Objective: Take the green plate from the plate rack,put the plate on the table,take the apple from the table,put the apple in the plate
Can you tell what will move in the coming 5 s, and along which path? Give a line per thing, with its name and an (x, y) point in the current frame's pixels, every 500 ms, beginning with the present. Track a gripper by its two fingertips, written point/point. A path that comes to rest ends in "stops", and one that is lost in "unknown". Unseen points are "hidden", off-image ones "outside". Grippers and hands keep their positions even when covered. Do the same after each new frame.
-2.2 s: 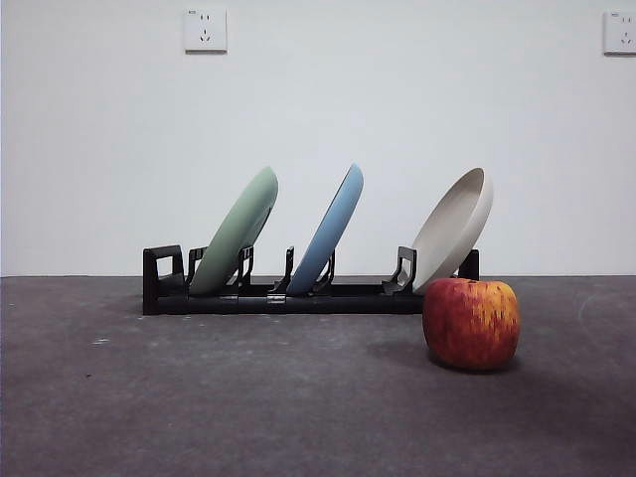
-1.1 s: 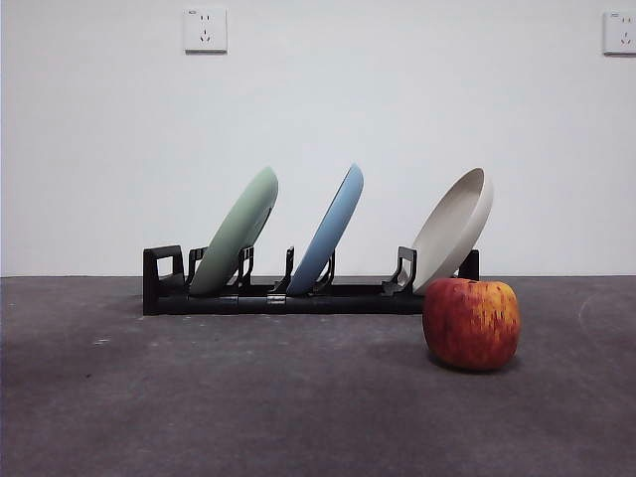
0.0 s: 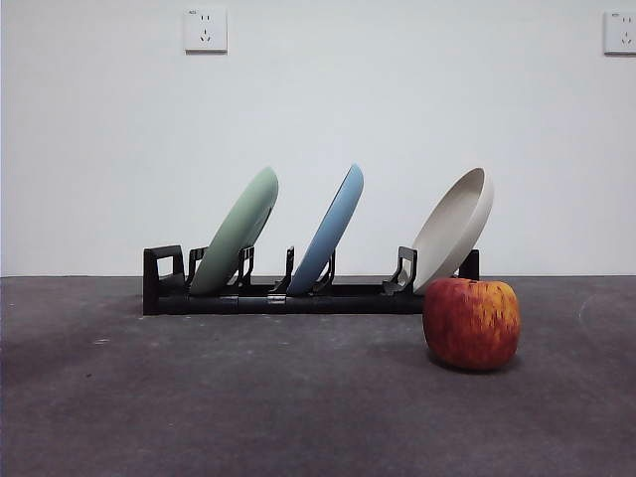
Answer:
green plate: (235, 231) (235, 231) (235, 231) (235, 229) (236, 211) (230, 135) (201, 58) (231, 205) (262, 328) (268, 353) (275, 354)
left gripper: outside (157, 47)/(211, 3) (235, 179)/(289, 169) (241, 210)/(285, 206) (254, 179)/(263, 181) (257, 133)/(265, 135) outside (268, 195)/(271, 208) (284, 340)/(281, 361) (295, 328)/(303, 358) (303, 81)/(350, 100)

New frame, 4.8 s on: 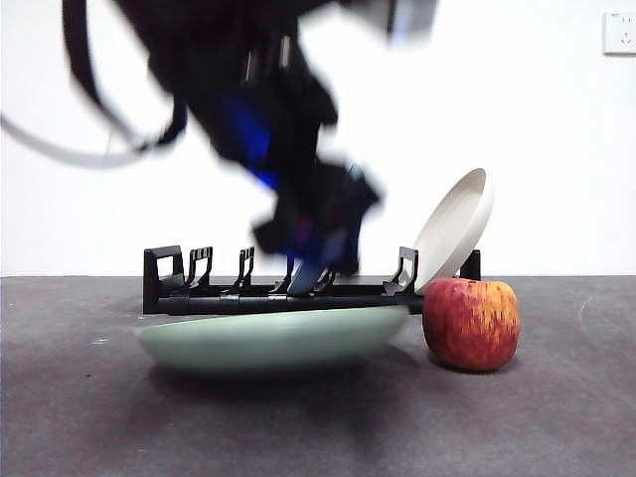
green plate: (272, 341) (275, 358) stops
red and yellow apple: (471, 324) (472, 324) (475, 325) (480, 322) (448, 320) (360, 321) (312, 322) (305, 321) stops
left gripper: (316, 238)/(346, 272) (299, 38)/(352, 53) outside outside outside outside outside outside outside outside outside
right gripper: outside outside outside (431, 339)/(516, 336) (396, 344)/(476, 337) (307, 350)/(385, 338) (257, 361)/(342, 347) (251, 306)/(347, 300) (355, 109)/(453, 168) outside outside

